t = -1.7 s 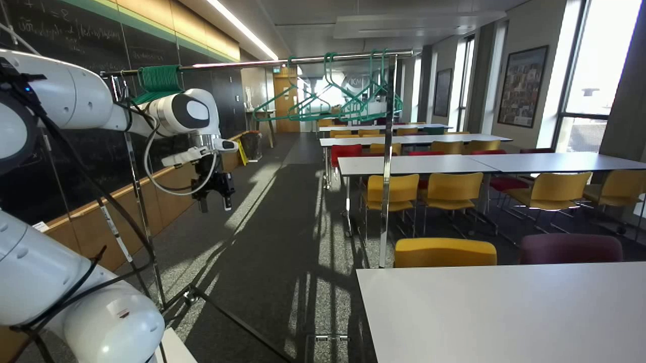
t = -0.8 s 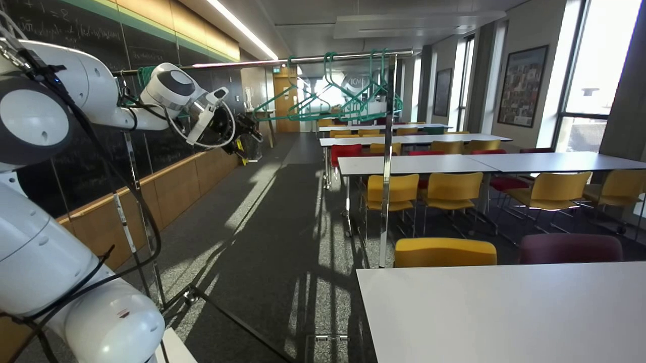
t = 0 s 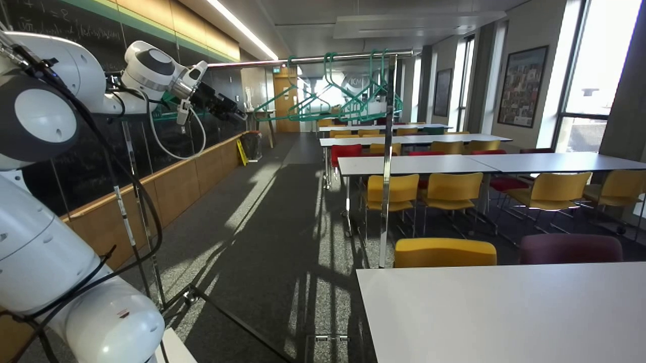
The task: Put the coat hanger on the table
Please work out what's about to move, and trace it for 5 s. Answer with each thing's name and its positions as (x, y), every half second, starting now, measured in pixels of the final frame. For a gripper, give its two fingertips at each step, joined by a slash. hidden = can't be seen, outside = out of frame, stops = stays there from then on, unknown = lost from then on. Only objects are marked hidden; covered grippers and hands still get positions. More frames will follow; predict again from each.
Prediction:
green plastic coat hanger: (292, 99) (292, 99) (292, 99) (292, 99) (292, 99) (292, 99) (292, 99) (292, 99) (299, 97) (298, 91) (290, 81)
gripper: (248, 117)/(241, 123) (248, 114)/(241, 119) (256, 104)/(249, 111) (266, 103)/(259, 104) (265, 106)/(257, 104) (264, 106)/(256, 104) (265, 109)/(257, 107) (264, 112)/(261, 111) (263, 111)/(262, 111) (262, 109)/(261, 109) (256, 95)/(256, 95)

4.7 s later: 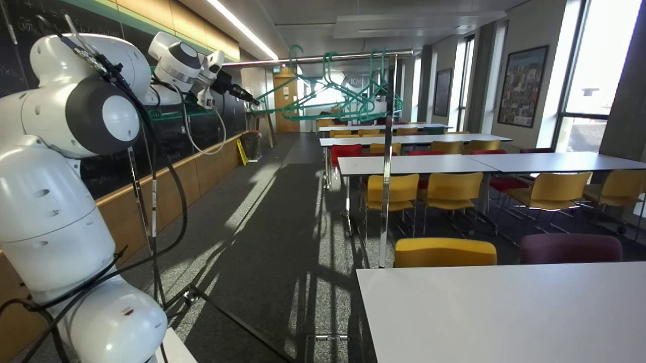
green plastic coat hanger: (298, 88) (283, 76) (266, 73) (261, 75) (256, 85) (259, 101) (270, 122) (280, 140) (292, 146) (302, 156) (326, 177)
gripper: (261, 104)/(260, 103) (251, 92)/(250, 92) (231, 89)/(230, 89) (220, 89)/(219, 89) (214, 97)/(214, 97) (217, 111)/(217, 111) (229, 129)/(228, 129) (239, 143)/(238, 144) (243, 147)/(242, 148) (252, 155)/(251, 156) (265, 175)/(265, 177)

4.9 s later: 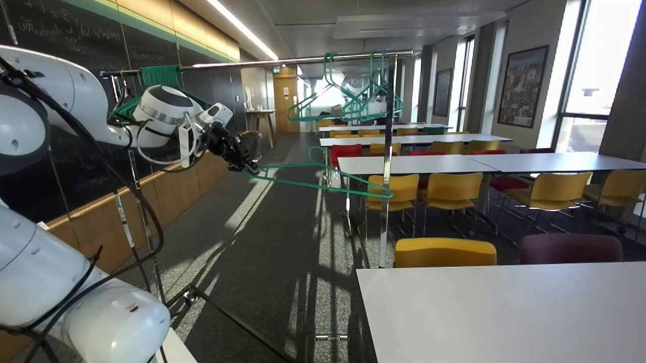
green plastic coat hanger: (318, 175) (349, 182) (376, 173) (384, 186) (386, 192) (391, 207) (412, 233) (424, 246) (426, 264) (420, 277) (414, 297)
gripper: (260, 171)/(260, 173) (289, 181)/(289, 183) (315, 179)/(314, 181) (320, 190)/(319, 192) (320, 190)/(319, 193) (326, 208)/(325, 211) (346, 238)/(345, 240) (367, 253)/(366, 255) (372, 268)/(372, 270) (370, 279)/(369, 281) (367, 296)/(365, 298)

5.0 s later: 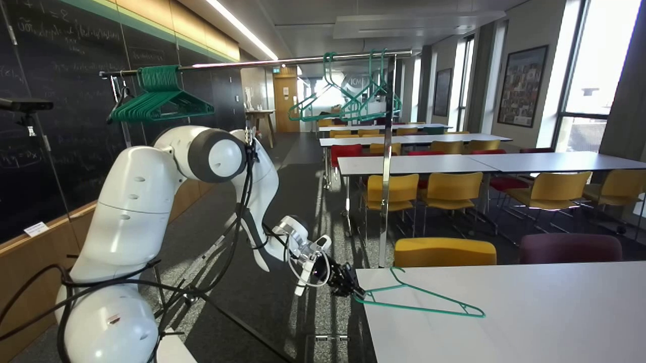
green plastic coat hanger: (414, 297) (411, 306) (420, 315) (422, 316) (419, 302) (421, 292) (424, 295) (413, 283) (417, 299) (423, 312) (413, 310)
gripper: (367, 296)/(365, 298) (363, 305)/(362, 307) (370, 310)/(369, 312) (371, 314)/(370, 316) (368, 304)/(367, 306) (368, 301)/(368, 303) (371, 305)/(371, 307) (372, 295)/(371, 297) (378, 308)/(377, 310) (384, 322)/(382, 327) (370, 303)/(361, 315)

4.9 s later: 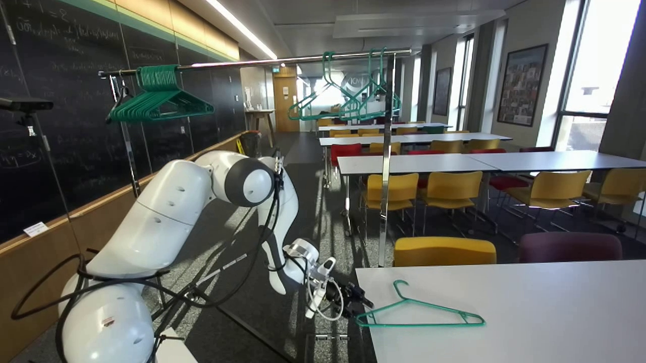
green plastic coat hanger: (415, 311) (402, 304) (400, 306) (399, 309) (399, 311) (399, 311) (399, 311) (399, 311) (402, 312) (403, 313) (409, 313)
gripper: (375, 309)/(366, 320) (359, 277)/(344, 283) (389, 306)/(369, 303) (360, 307)/(341, 299) (329, 298)/(312, 287) (322, 298)/(309, 285) (323, 310)/(319, 294) (334, 318)/(331, 302) (336, 315)/(333, 298) (334, 312)/(330, 295) (342, 312)/(338, 296)

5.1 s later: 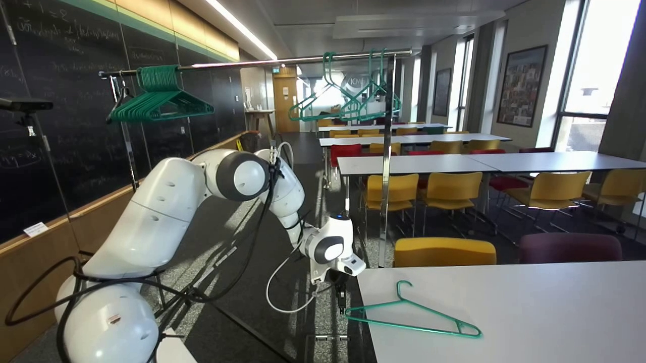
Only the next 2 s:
green plastic coat hanger: (410, 313) (416, 313) (423, 313) stops
gripper: (343, 313)/(340, 297) (361, 327)/(359, 308) (361, 333)/(356, 314) (329, 330)/(318, 313) (318, 317)/(302, 304)

